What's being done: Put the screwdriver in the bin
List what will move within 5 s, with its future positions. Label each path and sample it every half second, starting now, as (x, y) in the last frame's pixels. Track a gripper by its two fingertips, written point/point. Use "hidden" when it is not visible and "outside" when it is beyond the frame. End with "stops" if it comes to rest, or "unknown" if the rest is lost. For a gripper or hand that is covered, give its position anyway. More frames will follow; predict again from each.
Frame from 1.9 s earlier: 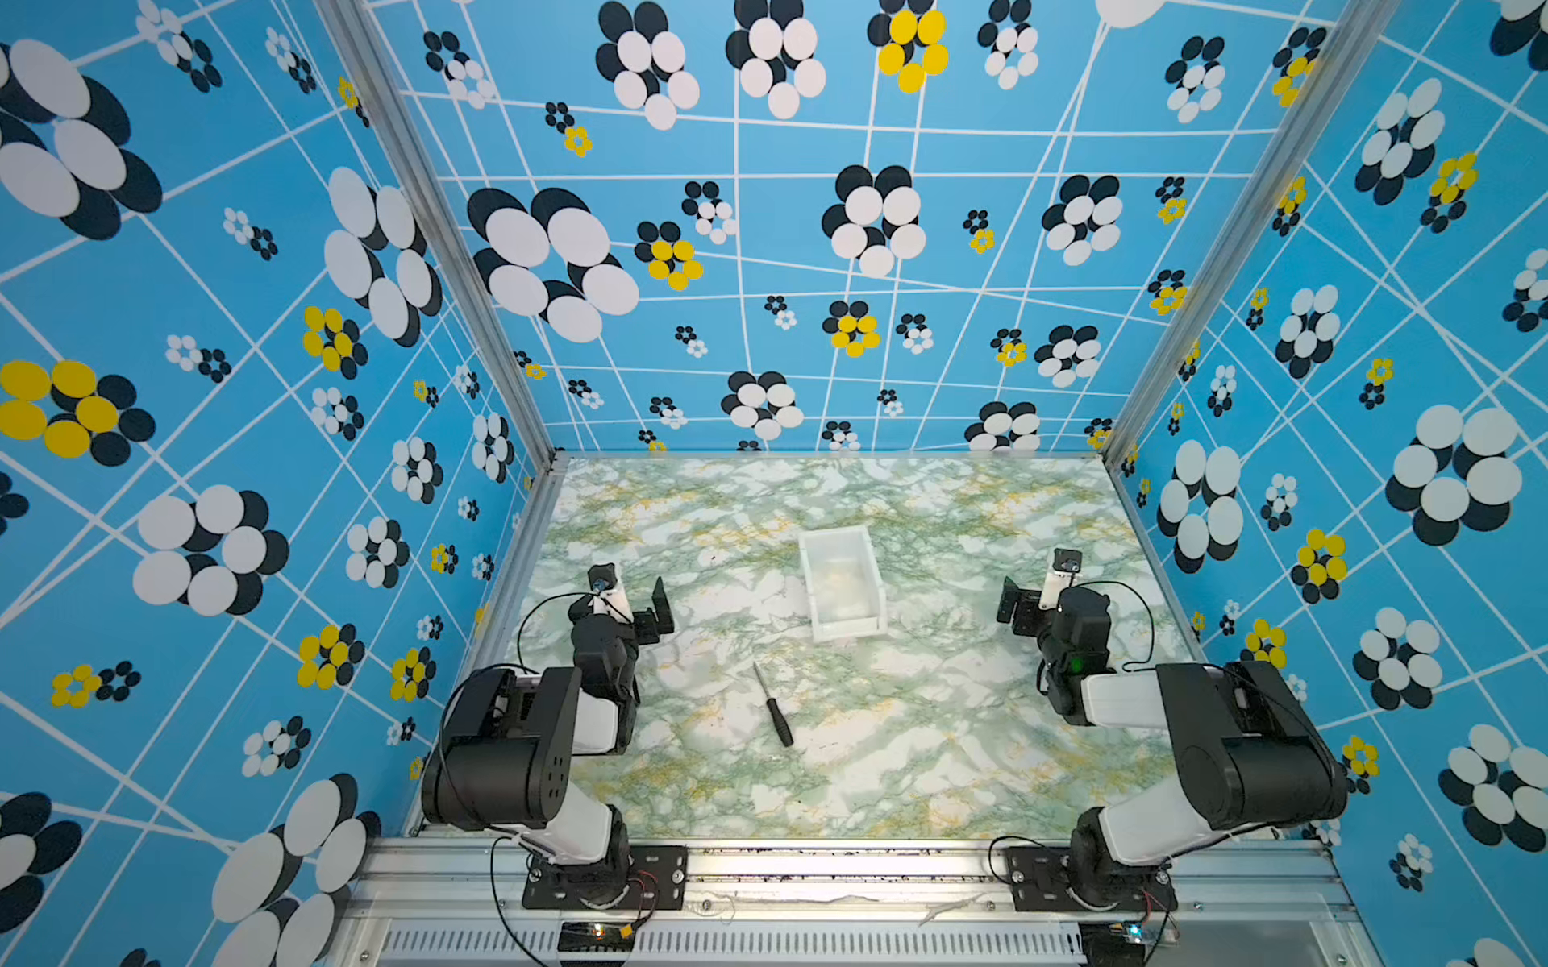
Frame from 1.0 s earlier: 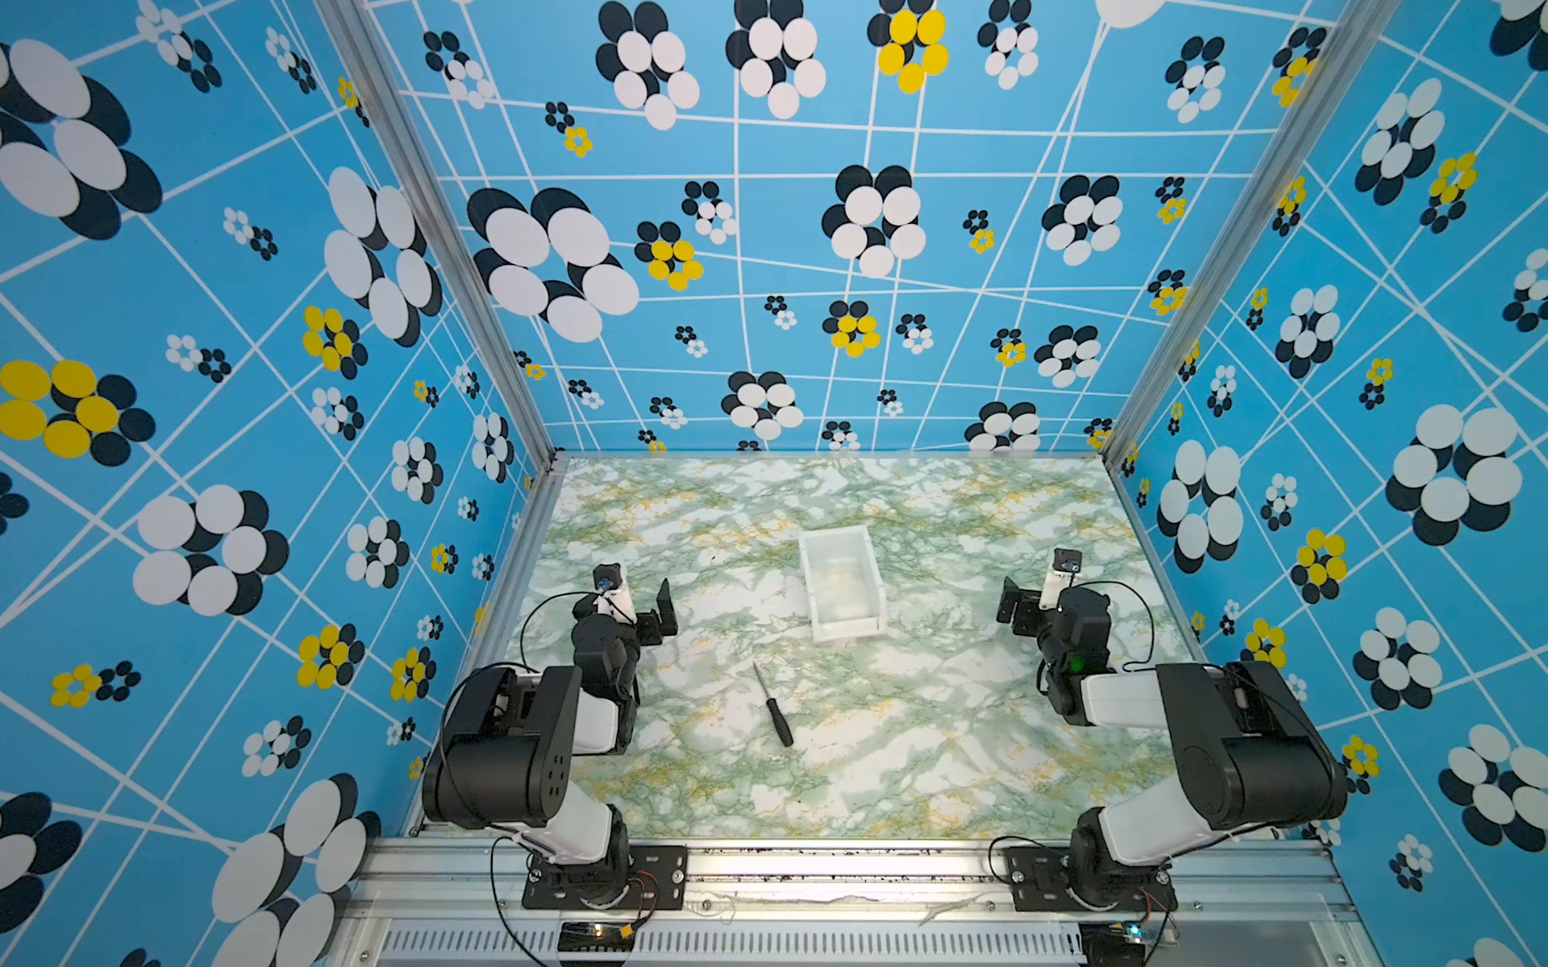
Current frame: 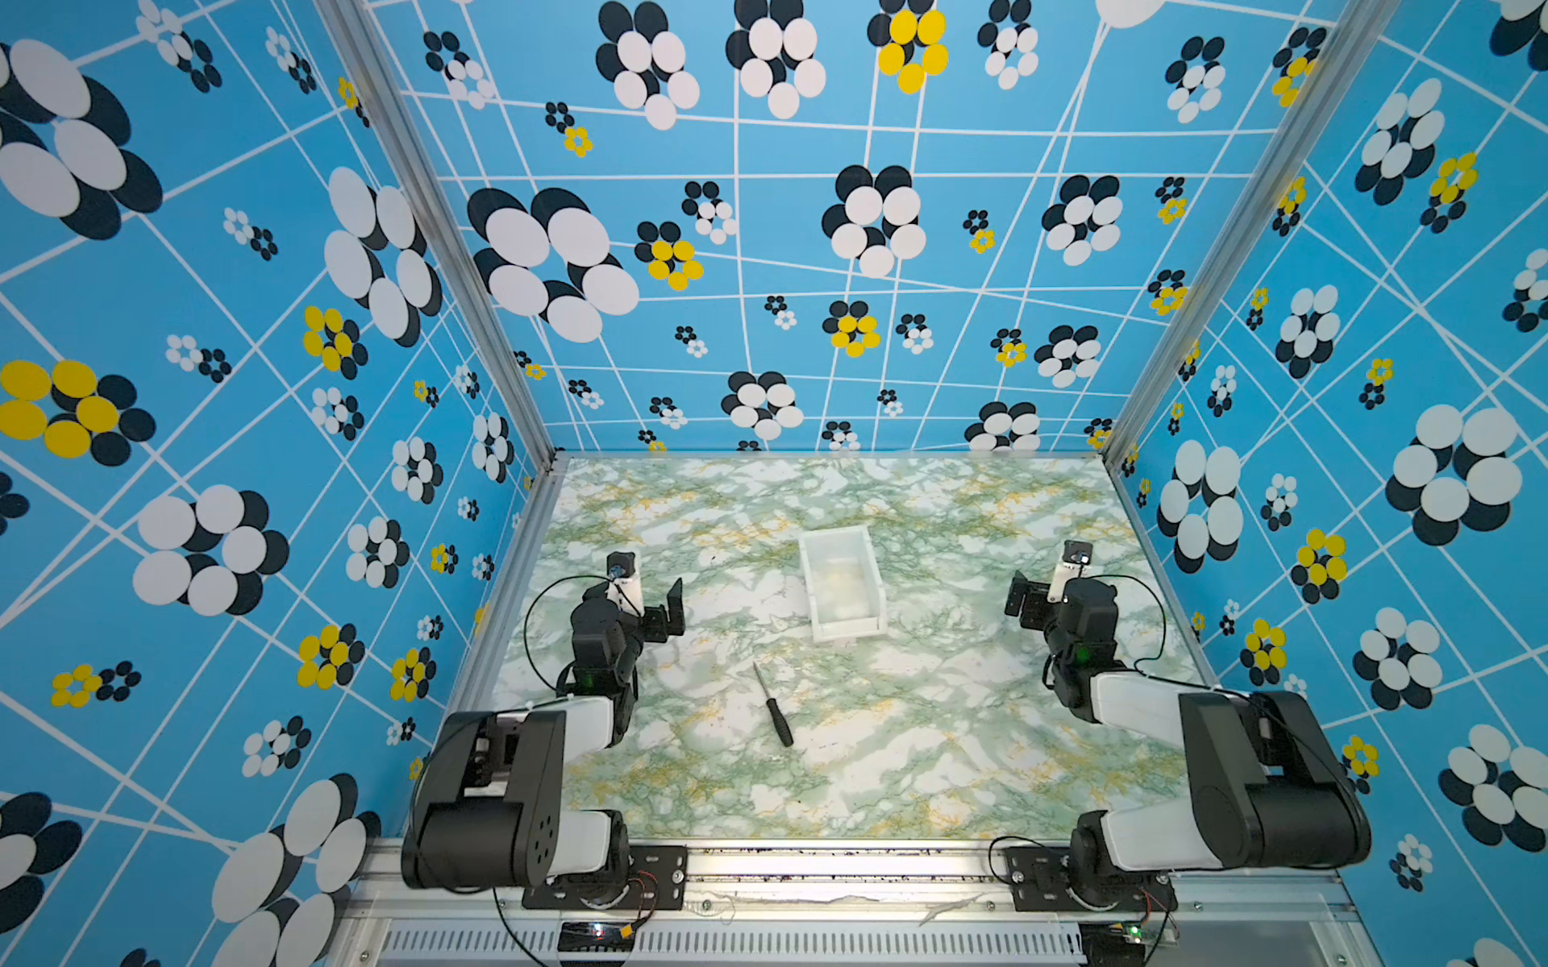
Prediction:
left gripper: (680, 629)/(680, 580) (682, 616)/(694, 573) (686, 619)/(706, 578) (684, 657)/(708, 621) (682, 675)/(709, 642) stops
right gripper: (1006, 612)/(1016, 575) (1004, 604)/(1011, 568) (903, 704)/(891, 671) (819, 727)/(809, 697) (771, 738)/(776, 716) (771, 737)/(786, 724) (772, 736)/(786, 727) (777, 735)/(790, 728) (823, 669)/(835, 662) (831, 608)/(843, 603) (828, 605)/(842, 601)

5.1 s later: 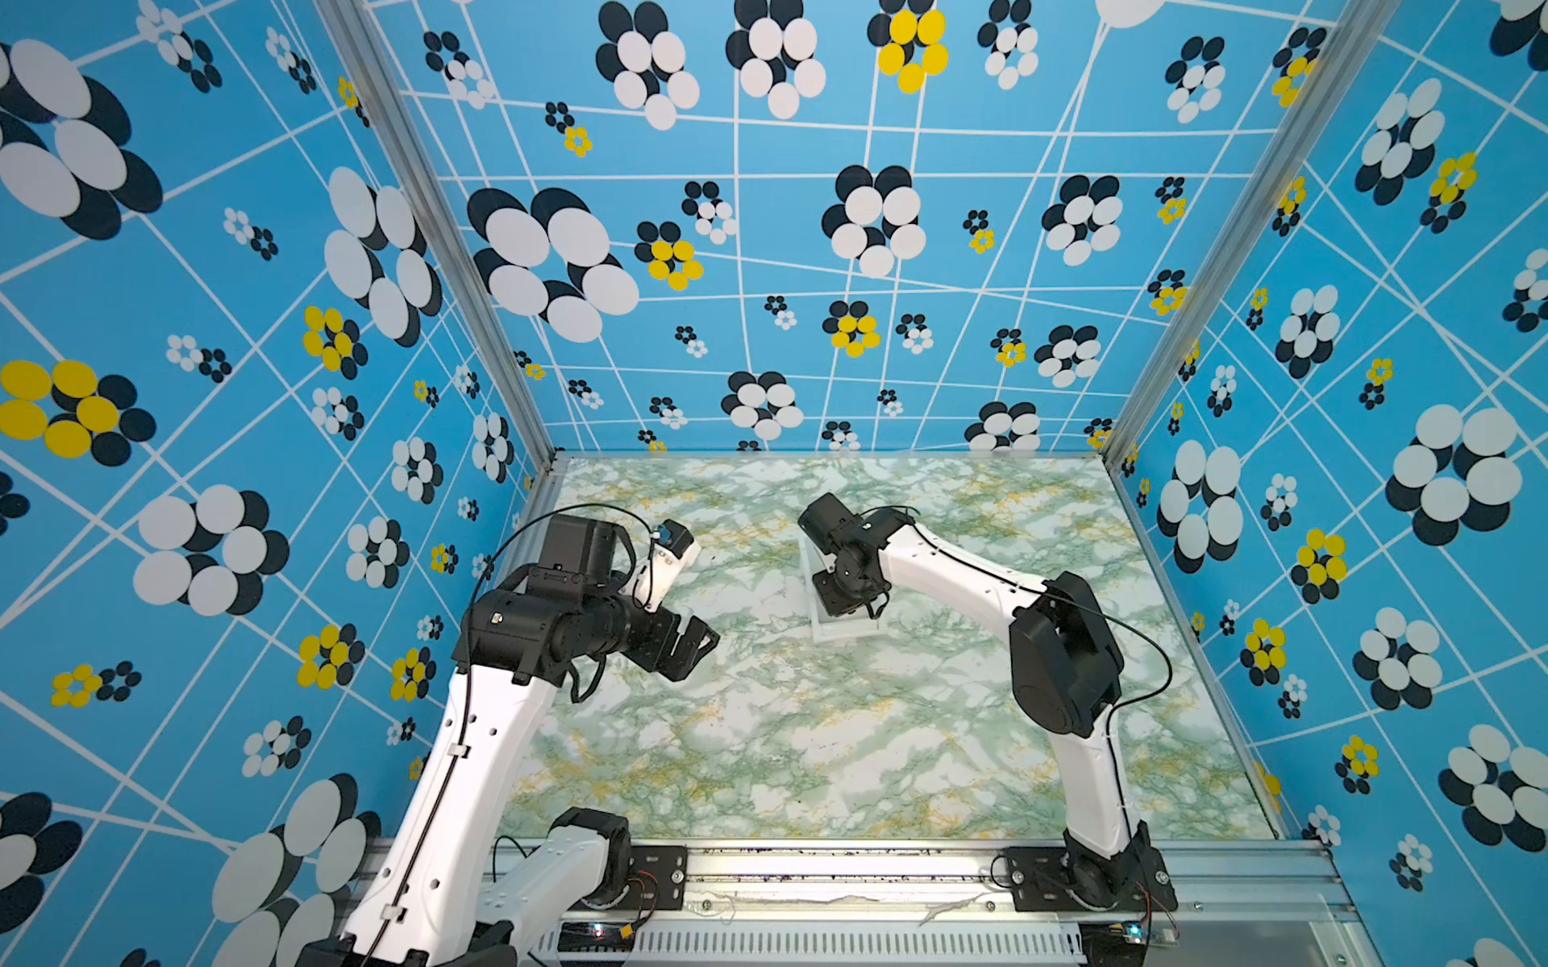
left gripper: (687, 674)/(716, 636) (687, 672)/(718, 633) (687, 670)/(716, 631) (691, 674)/(714, 635) (701, 665)/(717, 626) (688, 638)/(694, 597) (669, 625)/(665, 581) (672, 646)/(667, 598) stops
right gripper: (827, 607)/(842, 602) (827, 611)/(844, 606) (823, 608)/(846, 601) (875, 615)/(874, 580) (961, 663)/(962, 612) (1002, 677)/(1011, 621) (1020, 657)/(1038, 608) (1028, 630)/(1047, 587) (1018, 621)/(1033, 579) (1005, 622)/(1014, 581) (1000, 619)/(1008, 580)

